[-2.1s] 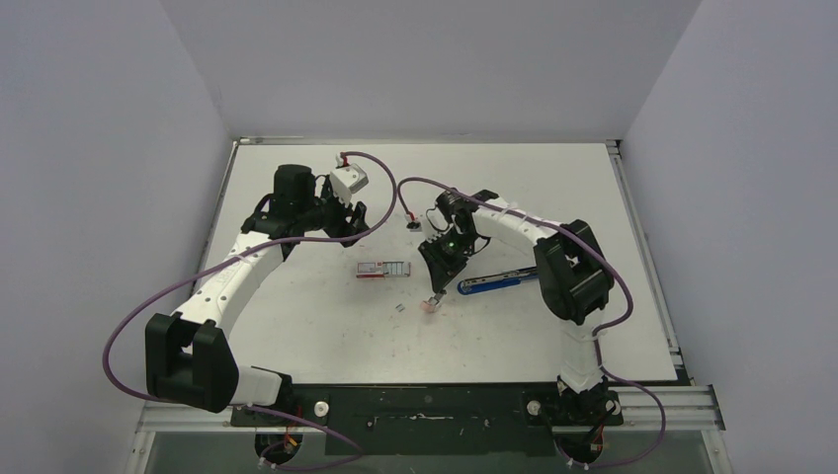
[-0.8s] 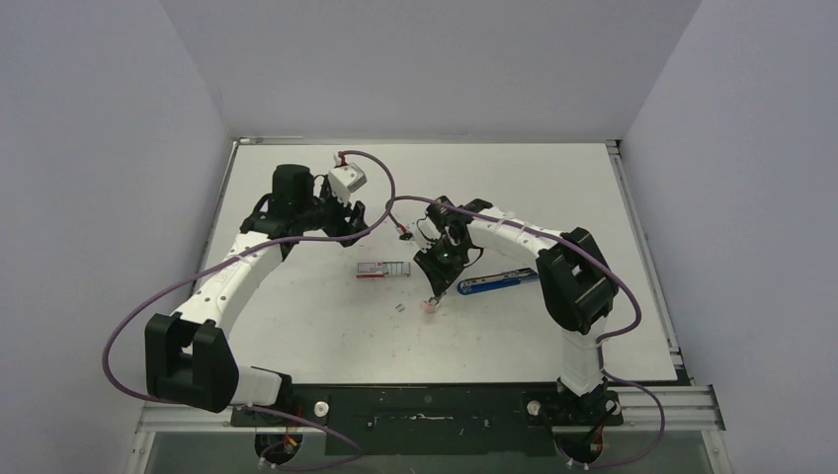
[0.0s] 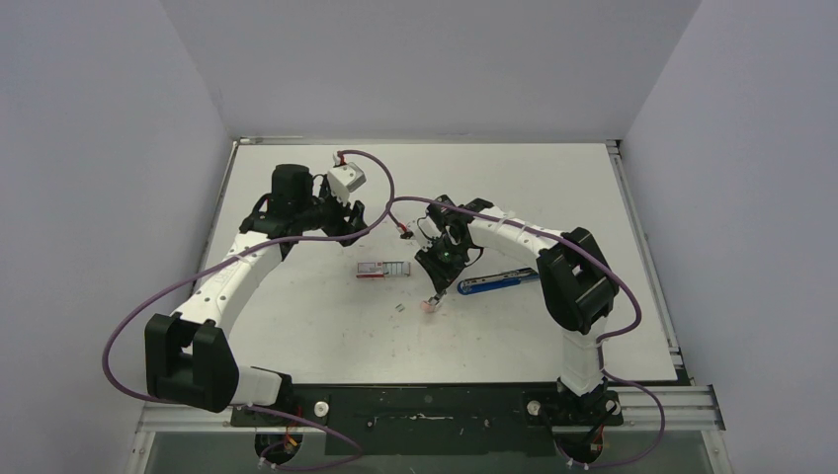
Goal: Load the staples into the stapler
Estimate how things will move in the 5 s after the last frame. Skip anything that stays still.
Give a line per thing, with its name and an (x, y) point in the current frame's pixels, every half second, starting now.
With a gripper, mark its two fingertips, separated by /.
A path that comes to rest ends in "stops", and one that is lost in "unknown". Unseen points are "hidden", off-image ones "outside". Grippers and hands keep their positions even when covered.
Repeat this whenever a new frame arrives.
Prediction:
robot's left gripper: (353, 213)/(369, 229) (349, 210)/(366, 226) (347, 219)/(368, 245) (351, 245)/(361, 272) (363, 258)/(369, 287) (375, 258)/(380, 279) (374, 252)/(377, 278) (370, 257)/(371, 279) (365, 259)/(366, 279) (365, 263)/(366, 278) (365, 268)/(366, 276)
robot's right gripper: (438, 292)/(442, 287) (441, 283)/(445, 279) (455, 269)/(466, 252) (419, 265)/(430, 251) (424, 264)/(435, 253) (430, 260)/(440, 249) (441, 254)/(452, 243) (411, 269)/(423, 259) (401, 264)/(412, 257) (402, 265)/(408, 261) (408, 263)/(410, 262)

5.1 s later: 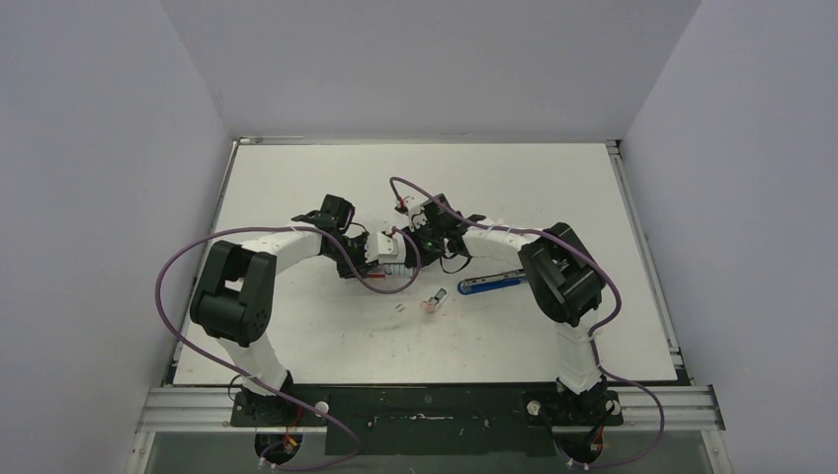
robot's left gripper: (365, 268)/(366, 276) (364, 266)/(364, 282) (355, 263)/(359, 286) (345, 255)/(353, 279) (338, 252)/(349, 275) stops
robot's right gripper: (408, 263)/(411, 262) (409, 265)/(415, 260) (402, 265)/(412, 258) (386, 266)/(395, 258) (385, 274)/(393, 267) (384, 273)/(389, 267) (386, 271)/(389, 267) (392, 255)/(396, 251) (433, 258)/(441, 251) (437, 258)/(448, 249) (442, 258)/(451, 250)

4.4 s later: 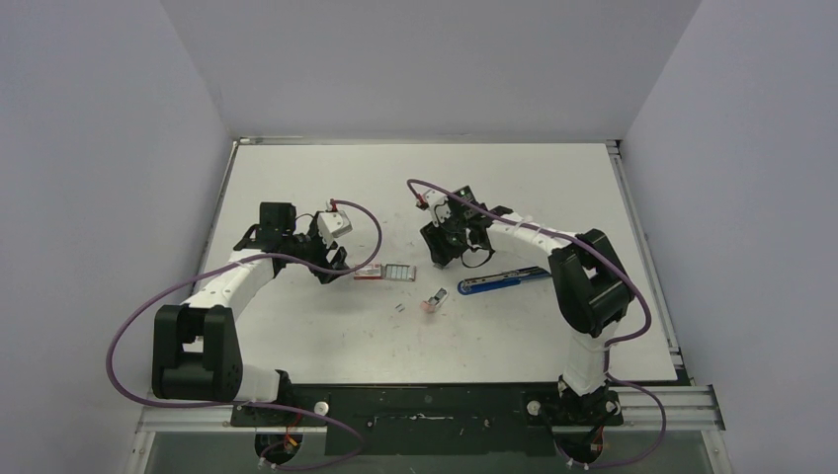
robot's right gripper: (435, 259)/(446, 248) (443, 257)/(451, 250) (441, 263)/(449, 256) (442, 266)/(449, 260) (440, 266)/(446, 261) (441, 265)/(445, 261) (444, 268)/(448, 265) (451, 262)/(455, 258) (462, 258)/(467, 253) stops

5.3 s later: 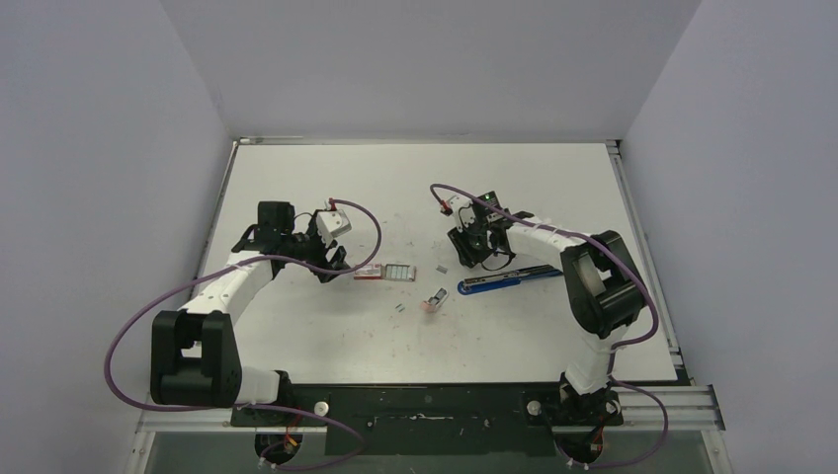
robot's left gripper: (338, 244)/(350, 267) (338, 244)/(350, 267) (338, 244)/(350, 267) (341, 232)/(355, 253) (344, 227)/(358, 246) stops
robot's right gripper: (463, 261)/(470, 256) (464, 261)/(468, 257) (471, 258)/(474, 254) (490, 253)/(491, 247) (481, 272)/(479, 267) (481, 279)/(479, 274) stops

